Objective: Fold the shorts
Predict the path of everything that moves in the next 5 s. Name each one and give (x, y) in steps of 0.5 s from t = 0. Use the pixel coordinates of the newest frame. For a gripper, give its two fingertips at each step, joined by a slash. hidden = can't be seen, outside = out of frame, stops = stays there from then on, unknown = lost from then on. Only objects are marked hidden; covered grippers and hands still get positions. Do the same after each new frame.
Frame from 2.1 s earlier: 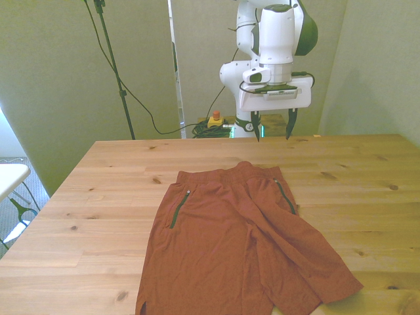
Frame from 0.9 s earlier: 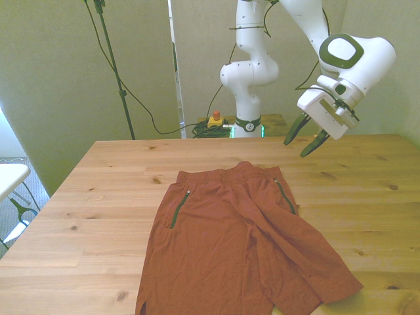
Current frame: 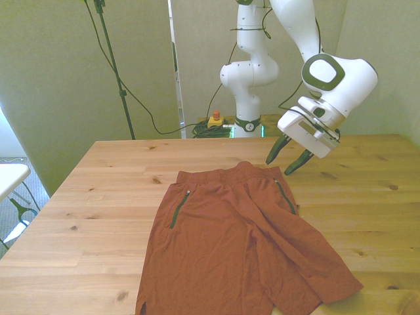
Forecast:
rust-orange shorts: (235, 251) (235, 251) (235, 251) (234, 251) (235, 250) (237, 247) (239, 244) (231, 245) (224, 245) stops
gripper: (269, 162)/(286, 171) (259, 164)/(277, 174) (255, 166)/(273, 175) (259, 168)/(269, 173) (264, 169)/(266, 170) (275, 150)/(275, 150) (246, 130)/(246, 130) (210, 147)/(210, 147) (193, 163)/(193, 163) (189, 165)/(196, 168) (223, 158)/(241, 165)

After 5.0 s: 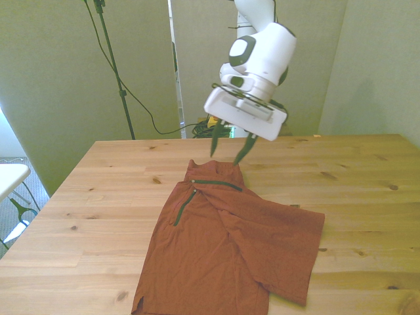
rust-orange shorts: (224, 245) (224, 245) (224, 245) (224, 245) (224, 245) (223, 245) (222, 245) (211, 248) (200, 250) (195, 251) (194, 251)
gripper: (223, 158)/(241, 165) (299, 198)/(317, 203) (296, 206)/(314, 212) (281, 217)/(301, 224) (297, 224)/(312, 229) (303, 231)/(309, 232) (298, 228)/(298, 228) (226, 200)/(226, 200) (159, 223)/(159, 223) (141, 223)/(144, 225) (178, 203)/(198, 211)

